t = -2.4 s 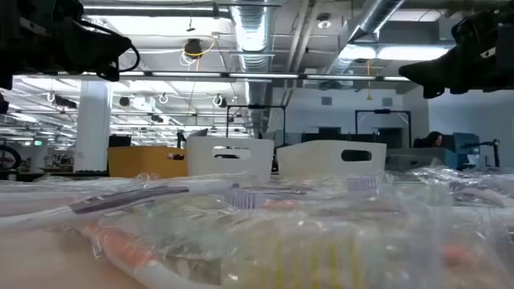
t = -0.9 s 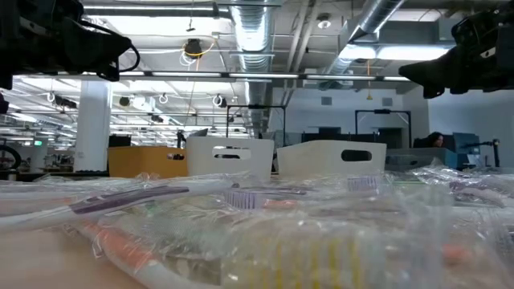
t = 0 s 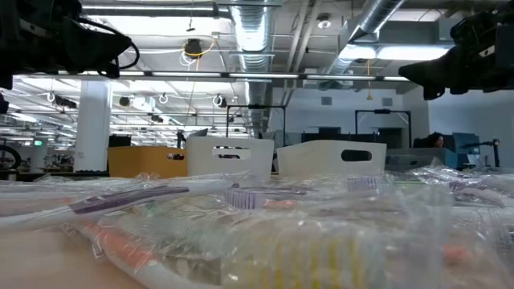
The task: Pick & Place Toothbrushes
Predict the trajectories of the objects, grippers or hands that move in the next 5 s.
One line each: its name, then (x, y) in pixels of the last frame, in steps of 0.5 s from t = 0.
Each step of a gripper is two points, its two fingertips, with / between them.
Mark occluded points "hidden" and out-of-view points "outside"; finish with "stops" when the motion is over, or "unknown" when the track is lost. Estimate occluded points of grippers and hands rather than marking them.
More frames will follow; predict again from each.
white plastic bin: (332, 163) (332, 163) (332, 163) (332, 163) (332, 163) (332, 163) (332, 163) (332, 163) (332, 163) (331, 157) (339, 154)
robot's left gripper: (130, 44)/(130, 44) (127, 14)/(127, 14) (126, 13)/(126, 13) (144, 39)/(141, 36) (150, 32)/(144, 25) (150, 32)/(144, 25) (155, 45)/(148, 39) (158, 60)/(151, 54) stops
robot's right gripper: (398, 73)/(398, 73) (405, 44)/(405, 44) outside (356, 35)/(355, 40) (305, 71)/(306, 76) (273, 118)/(281, 123) (266, 163)/(279, 163) (259, 162)/(275, 163) (258, 166)/(274, 168) (253, 194)/(269, 191) (253, 189)/(268, 186)

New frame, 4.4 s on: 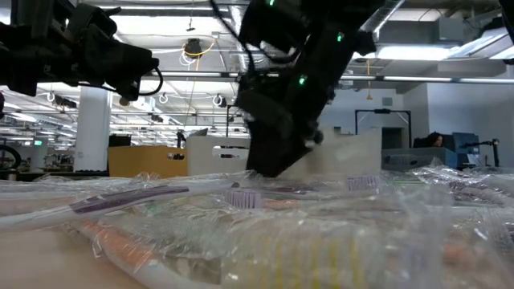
wrapped purple toothbrush: (299, 191) (299, 191) (301, 191) (303, 192) (316, 155) (365, 98) (439, 74) (424, 92) (397, 93) (372, 89) (347, 85)
white plastic bin: (329, 157) (339, 153) (341, 156) (343, 158) (343, 159) (343, 159) (343, 159) (342, 158) (339, 160) (335, 163) (332, 165)
robot's left gripper: (158, 62)/(151, 56) (158, 61)/(152, 55) (158, 61)/(152, 56) (158, 63)/(152, 57) (158, 63)/(152, 58) (158, 64)/(152, 58) (158, 64)/(152, 59) (158, 64)/(152, 58) (158, 64)/(152, 58) (158, 64)/(152, 59) (158, 77)/(152, 71)
robot's right gripper: (253, 187)/(269, 185) (252, 189)/(268, 186) (255, 189)/(269, 186) (262, 188)/(263, 188) (251, 164)/(251, 164) (293, 121)/(293, 121) (383, 113)/(383, 113) (370, 134)/(370, 134) (345, 142)/(345, 142) (309, 93)/(310, 93) (309, 95)/(309, 95)

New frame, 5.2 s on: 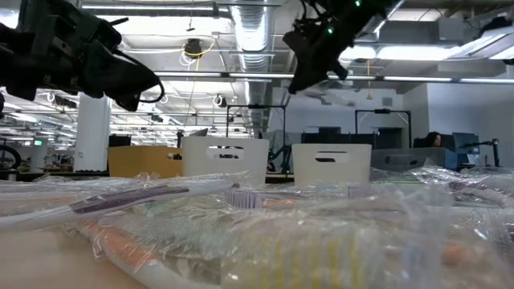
wrapped purple toothbrush: (325, 96) (331, 134) (334, 144) hidden hidden hidden hidden hidden hidden hidden hidden
robot's left gripper: (158, 82)/(152, 77) (158, 90)/(152, 84) (158, 89)/(152, 84) (158, 89)/(152, 83) (158, 89)/(152, 84) (158, 88)/(152, 84) (161, 72)/(155, 68) (161, 74)/(155, 70) (161, 73)/(155, 69) (161, 75)/(155, 71) (160, 81)/(154, 76)
robot's right gripper: (290, 91)/(291, 91) (299, 129)/(299, 129) (307, 141)/(307, 141) (303, 159)/(308, 158) (304, 137)/(316, 135) (357, 109)/(367, 109) (386, 100)/(387, 101) (392, 147)/(389, 144) (387, 162)/(383, 158) (373, 160)/(371, 155) (386, 180)/(382, 173)

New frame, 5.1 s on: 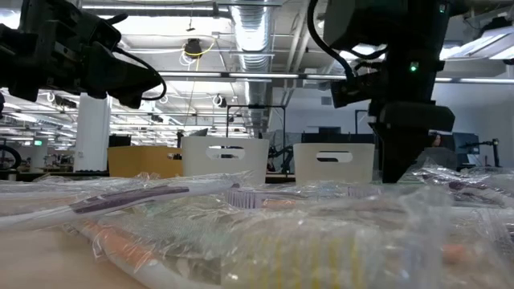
wrapped green toothbrush: (418, 183) (424, 186) (424, 186) (422, 177) (414, 127) (418, 74) (418, 73) (426, 96) (408, 125) (420, 140) (444, 144)
grey plastic bin: (414, 165) (414, 165) (414, 165) (414, 165) (414, 165) (414, 165) (414, 165) (414, 165) (414, 165) (427, 164) (449, 163)
wrapped purple toothbrush: (467, 185) (471, 186) (471, 186) (472, 180) (475, 162) (467, 185) stops
robot's left gripper: (160, 81)/(154, 77) (160, 82)/(154, 77) (160, 83)/(153, 79) (160, 83)/(153, 79) (160, 83)/(153, 79) (160, 83)/(153, 79) (160, 88)/(153, 84) (161, 94)/(155, 91) stops
robot's right gripper: (385, 184)/(382, 177) (389, 189)/(387, 184) (384, 187)/(384, 186) (378, 179)/(378, 178) (355, 116)/(355, 116) (360, 69)/(360, 68) (370, 74)/(371, 74) (386, 84)/(387, 84) (380, 108)/(382, 108) (386, 119)/(387, 119) (417, 126)/(419, 125)

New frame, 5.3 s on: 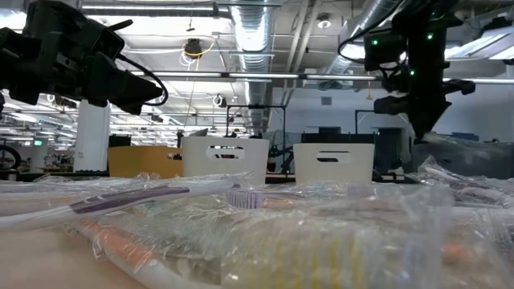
wrapped green toothbrush: (458, 146) (459, 160) (447, 165) hidden hidden hidden hidden hidden hidden hidden hidden
wrapped blue toothbrush: (288, 193) (288, 193) (288, 193) (288, 193) (288, 193) (288, 193) (288, 193) (288, 193) (284, 193) (253, 166) (290, 80)
grey plastic bin: (463, 163) (464, 163) (446, 164) (438, 164) stops
robot's left gripper: (161, 92)/(155, 89) (161, 92)/(155, 88) (161, 92)/(155, 88) (161, 93)/(155, 89) (161, 95)/(154, 92) (161, 93)/(155, 90) (160, 95)/(154, 92) (160, 96)/(154, 92) (160, 96)/(154, 92) (162, 86)/(156, 82) (160, 42)/(151, 36)
robot's right gripper: (419, 138)/(421, 137) (416, 162)/(417, 161) (388, 173)/(392, 172) (383, 149)/(394, 143) (342, 82)/(350, 81) (281, 81)/(282, 77) (279, 150)/(273, 141) (293, 198)/(284, 187) (299, 209)/(295, 204) (279, 167)/(279, 166) (314, 75)/(314, 74)

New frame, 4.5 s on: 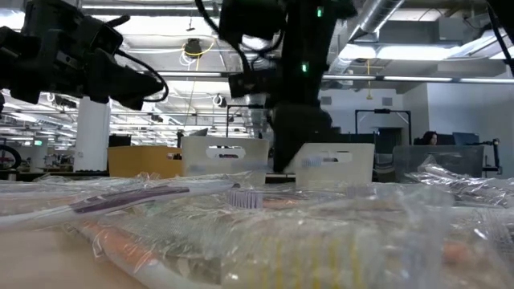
wrapped blue toothbrush: (253, 166) (290, 80) (320, 11) hidden hidden hidden hidden hidden hidden hidden hidden
robot's left gripper: (162, 86)/(156, 82) (160, 42)/(151, 36) (200, 23)/outside outside outside outside outside outside outside outside outside
robot's right gripper: (279, 167)/(279, 166) (314, 75)/(314, 74) (314, 8)/(314, 8) outside outside outside outside outside outside outside outside

